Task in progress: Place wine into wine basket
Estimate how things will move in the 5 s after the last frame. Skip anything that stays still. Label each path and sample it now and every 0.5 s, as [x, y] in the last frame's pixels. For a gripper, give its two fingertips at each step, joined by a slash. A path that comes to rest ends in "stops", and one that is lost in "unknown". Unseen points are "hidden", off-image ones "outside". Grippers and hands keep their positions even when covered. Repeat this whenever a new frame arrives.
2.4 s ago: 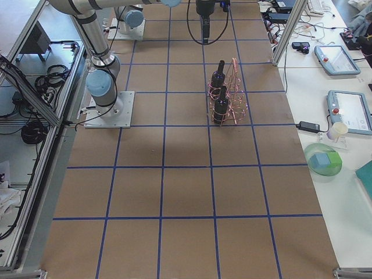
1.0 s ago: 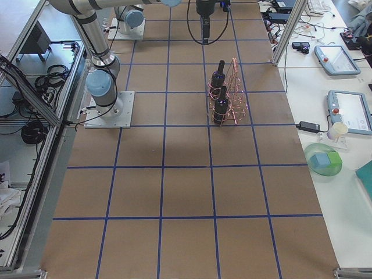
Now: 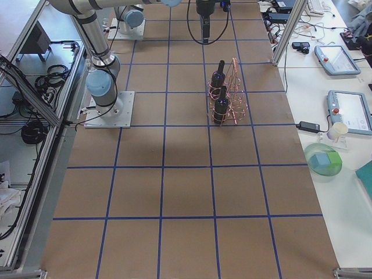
dark wine bottle: hidden hidden hidden [223, 3] [219, 9] [214, 18] [210, 25] [205, 32] [203, 36] stops
robot's left gripper: outside outside outside outside outside [216, 1]/[217, 3] [210, 12]/[211, 15] [208, 17]/[208, 20] [207, 20]/[208, 22] stops

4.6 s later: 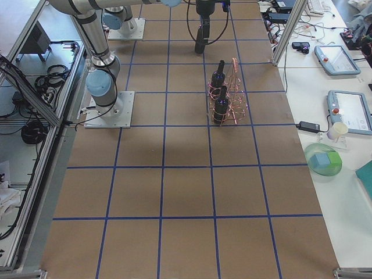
robot's left gripper: [206, 22]/[206, 24] [207, 22]/[207, 24] [207, 22]/[208, 25] [207, 22]/[207, 25] [205, 17]/[206, 25] [207, 5]/[208, 12] outside outside outside stops
robot's right gripper: [205, 31]/[206, 43] [205, 31]/[206, 43] [205, 31]/[206, 43] [205, 31]/[206, 43] [205, 31]/[206, 43] [205, 32]/[206, 44] [212, 32]/[214, 44] [214, 21]/[215, 32] [208, 13]/[208, 23] [204, 17]/[205, 26] [204, 22]/[205, 31]

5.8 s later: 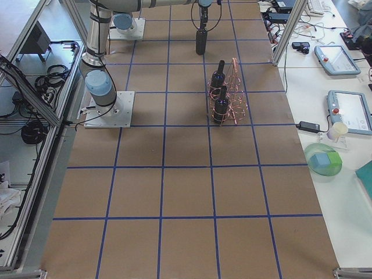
dark wine bottle: [201, 38] [203, 40] [203, 47] [207, 60] [214, 69] [221, 75] [224, 79] [224, 82] [223, 86] [222, 90] [221, 92]
robot's right gripper: [204, 24]/[204, 27] [207, 20]/[208, 23] [208, 30]/[208, 34] [209, 46]/[210, 50] [218, 50]/[219, 54] [227, 55]/[229, 59] [228, 60]/[230, 64] [228, 61]/[230, 66] [228, 66]/[229, 71] [227, 73]/[229, 78] [227, 70]/[229, 77]

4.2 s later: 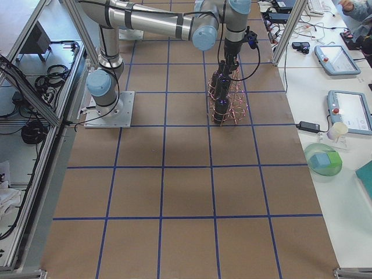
robot's right gripper: [228, 70]/[230, 74] [227, 74]/[229, 78] [226, 66]/[229, 75] [212, 45]/[216, 57] [200, 33]/[203, 44] [198, 27]/[201, 38] [202, 24]/[204, 35] stops

